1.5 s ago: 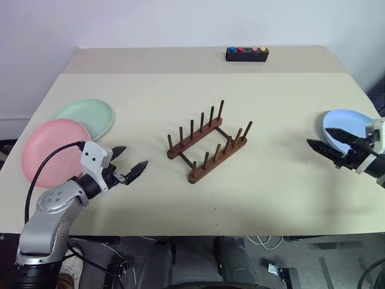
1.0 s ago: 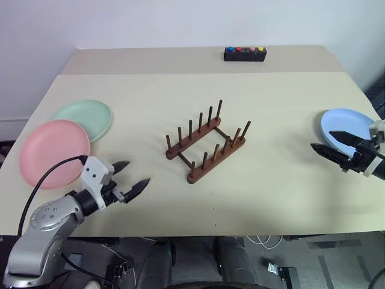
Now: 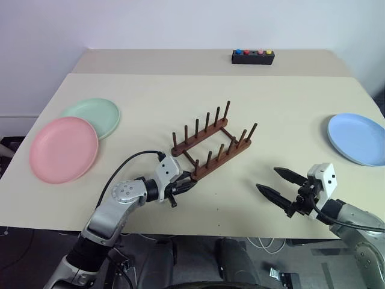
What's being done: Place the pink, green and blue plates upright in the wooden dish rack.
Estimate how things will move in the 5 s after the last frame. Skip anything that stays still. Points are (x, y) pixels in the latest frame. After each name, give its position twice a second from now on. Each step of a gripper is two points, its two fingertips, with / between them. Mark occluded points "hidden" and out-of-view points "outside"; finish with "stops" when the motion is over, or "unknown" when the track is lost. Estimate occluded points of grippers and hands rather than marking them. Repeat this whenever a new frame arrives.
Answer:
wooden dish rack: (214, 145) (228, 147) (242, 149) (240, 146) (240, 146) (243, 140) (241, 134) stops
left gripper: (192, 173)/(197, 182) (199, 170)/(202, 179) (206, 167)/(207, 176) (196, 155)/(200, 178) (205, 185)/(205, 188) (210, 165)/(211, 168) (203, 160)/(204, 163) (162, 157)/(169, 160) (60, 122)/(90, 126) (24, 160)/(36, 148) (45, 165)/(48, 162)
right gripper: (256, 184)/(274, 168) (259, 187)/(278, 172) (262, 189)/(282, 176) (261, 183)/(282, 169) (271, 176)/(273, 173) (267, 166)/(269, 164) (265, 163)/(267, 161) (257, 168)/(259, 165) (248, 138)/(249, 135) (239, 137)/(240, 134) (240, 140)/(241, 137)

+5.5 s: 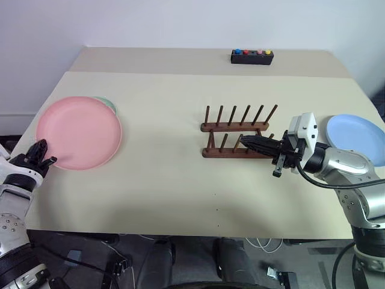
pink plate: (79, 133) (134, 65) (177, 70) (209, 72) (209, 69) (212, 59) (281, 24) (291, 56) (286, 79) (288, 88) (291, 95)
left gripper: (43, 143)/(45, 140) (90, 63)/(93, 60) (135, 61)/(138, 59) (168, 60)/(172, 58) (168, 58)/(171, 57) (131, 30)/(164, 20) (111, 45)/(145, 49) (165, 137)/(183, 158) (174, 143)/(189, 166) stops
right gripper: (239, 140)/(241, 137) (220, 127)/(219, 123) (201, 131)/(202, 111) (194, 132)/(197, 105) (199, 119)/(197, 114) (202, 111)/(200, 107) (250, 70)/(254, 66) (292, 69)/(297, 67) (295, 79)/(300, 79) (299, 82)/(304, 82) (303, 86)/(307, 86)

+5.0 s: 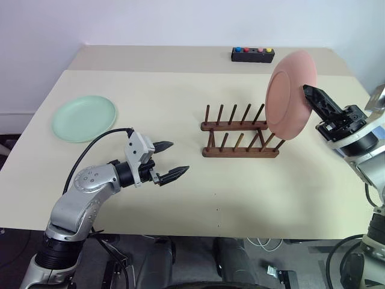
pink plate: (291, 95) (288, 103) (285, 111) stops
green plate: (84, 119) (84, 119) (84, 119) (84, 119) (84, 119) (84, 119) (99, 113) (164, 49) (201, 54) (207, 56) (208, 61)
left gripper: (174, 143)/(189, 166) (167, 138)/(184, 159) (159, 132)/(178, 151) (85, 109)/(112, 113) (57, 131)/(72, 122) (66, 135)/(69, 131) (64, 119)/(67, 116) (120, 40)/(124, 37) (158, 38)/(162, 36) (164, 40)/(168, 38) (150, 34)/(173, 29)
right gripper: (303, 86)/(307, 86) (287, 87)/(296, 76) (265, 88)/(282, 63) (227, 122)/(239, 93) (211, 136)/(220, 107) (210, 138)/(219, 111) (211, 138)/(220, 110) (207, 120)/(217, 92) (199, 113)/(206, 85) (205, 107)/(203, 102) (205, 107)/(203, 101)

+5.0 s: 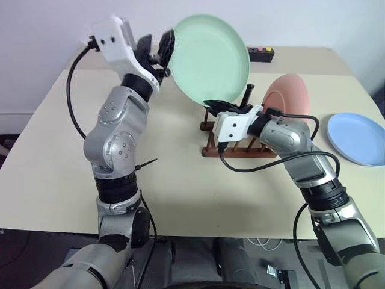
green plate: (208, 61) (223, 46) (232, 53) (250, 68) (252, 79) (254, 92) (253, 110) (253, 111) stops
left gripper: (150, 34)/(173, 29) (78, 13)/(109, 0) (145, 114)/(168, 129) (171, 141)/(186, 164) (171, 142)/(187, 165) (170, 142)/(186, 166) (170, 142)/(186, 166) (171, 142)/(186, 166) (175, 144)/(190, 167) (180, 148)/(194, 172) (185, 152)/(198, 178)
right gripper: (205, 107)/(203, 101) (213, 92)/(214, 87) (227, 81)/(234, 78) (247, 79)/(253, 78) (250, 86)/(256, 86) (252, 96)/(257, 96) (247, 101)/(268, 98) (251, 105)/(271, 92) (304, 84)/(333, 64) (335, 107)/(357, 92) (338, 144)/(343, 136)

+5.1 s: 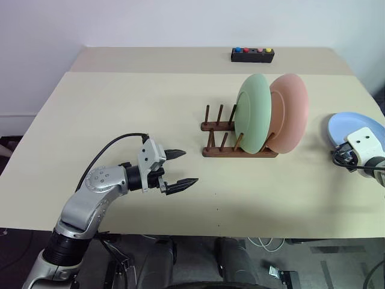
blue plate: (360, 139) (372, 119) (355, 5) (212, 39) (218, 71) (215, 87) (215, 105) (215, 113) stops
left gripper: (186, 152)/(199, 179) (185, 153)/(197, 179) (178, 148)/(192, 173) (152, 140)/(168, 161) (152, 140)/(168, 161) (153, 140)/(168, 161) (153, 140)/(168, 161) (153, 140)/(168, 161) (154, 141)/(170, 162) (156, 143)/(171, 162) (152, 147)/(168, 164)
right gripper: (338, 152)/(340, 144) (354, 136)/(356, 129) (310, 0)/(319, 0) (208, 46)/(214, 46) (216, 73)/(221, 74) (213, 83)/(218, 83) (212, 87)/(219, 88) (210, 85)/(227, 86) (253, 118)/(275, 112) (297, 150)/(322, 139) (304, 171)/(328, 159)

